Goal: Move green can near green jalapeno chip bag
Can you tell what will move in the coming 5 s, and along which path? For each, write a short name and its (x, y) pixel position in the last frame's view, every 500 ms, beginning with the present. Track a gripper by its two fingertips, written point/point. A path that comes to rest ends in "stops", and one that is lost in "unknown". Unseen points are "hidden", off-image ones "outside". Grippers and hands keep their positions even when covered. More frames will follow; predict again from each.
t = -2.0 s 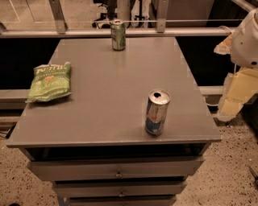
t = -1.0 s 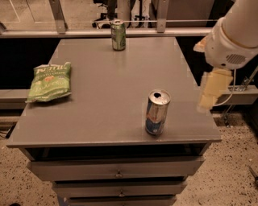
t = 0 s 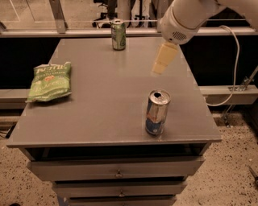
green can: (119, 35) (119, 35) (119, 35) (119, 35) (119, 35) (119, 35) (119, 35) (119, 35) (116, 35) (117, 35) (124, 35)
robot gripper: (156, 74)/(159, 27) (153, 73)/(160, 27) (148, 70)/(157, 27) (131, 61)/(143, 24) (123, 54)/(135, 24) (118, 47)/(129, 24) (113, 41)/(123, 25) (103, 39)/(113, 25) (103, 36)/(110, 27) (108, 34)/(111, 28) (115, 33)/(117, 27)

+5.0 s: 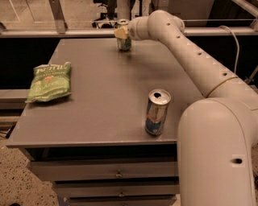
green can: (124, 35) (123, 32) (117, 34) (108, 38) (99, 42) (92, 51) (85, 60) (80, 65) stops
robot gripper: (115, 33)/(117, 27) (114, 31)/(117, 24) (107, 33)/(111, 26) (98, 37)/(102, 30) (88, 41)/(93, 33) (81, 50)/(86, 42) (75, 60)/(80, 50) (70, 65)/(75, 55) (69, 66)/(74, 56) (82, 64)/(96, 45) (96, 62)/(117, 34)

